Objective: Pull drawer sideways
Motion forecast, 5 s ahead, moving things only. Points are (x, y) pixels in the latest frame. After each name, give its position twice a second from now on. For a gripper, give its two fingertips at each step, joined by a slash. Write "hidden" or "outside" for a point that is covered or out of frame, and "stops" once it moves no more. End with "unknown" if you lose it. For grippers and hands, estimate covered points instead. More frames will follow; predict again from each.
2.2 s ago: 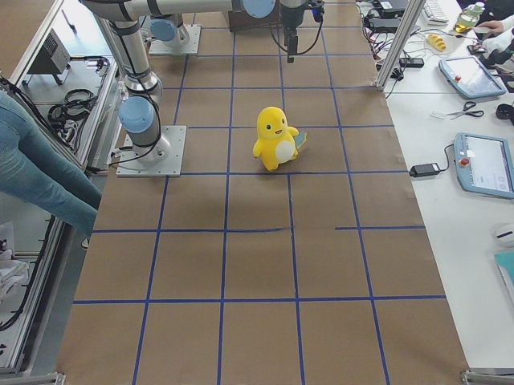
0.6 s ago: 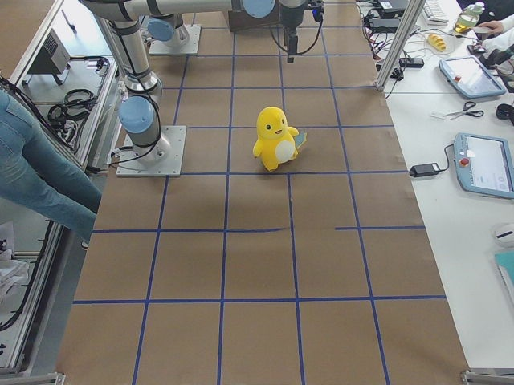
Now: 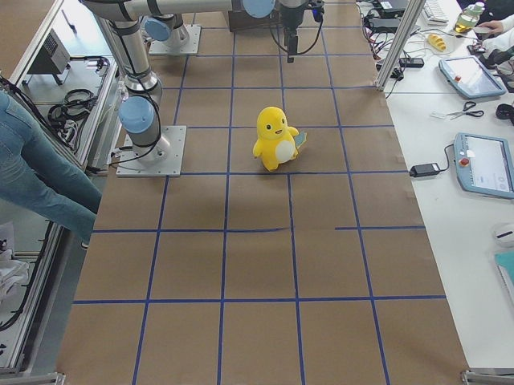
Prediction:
robot's left gripper: outside/(266, 13) outside/(265, 12) outside/(264, 11) outside/(260, 8) outside/(260, 5) outside/(260, 1) stops

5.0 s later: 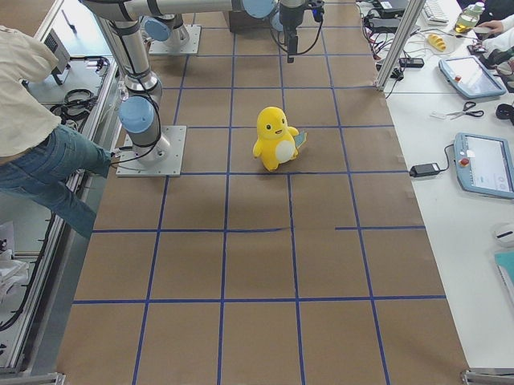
robot's left gripper: outside/(263, 3) outside/(264, 4) (266, 1)/(264, 6) (267, 3)/(264, 8) (267, 4)/(264, 9) (267, 4)/(264, 10) outside/(263, 15) outside/(264, 16) outside/(266, 14) outside/(266, 11) outside/(262, 8)

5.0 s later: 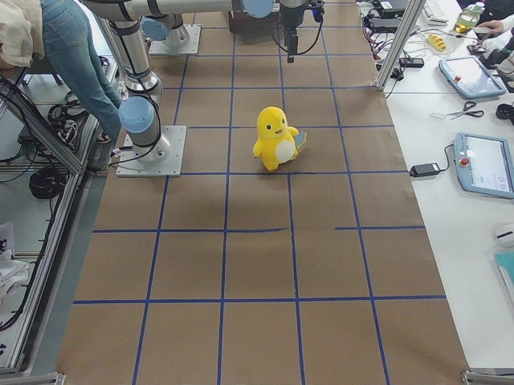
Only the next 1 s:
robot's left gripper: outside/(261, 7) outside outside

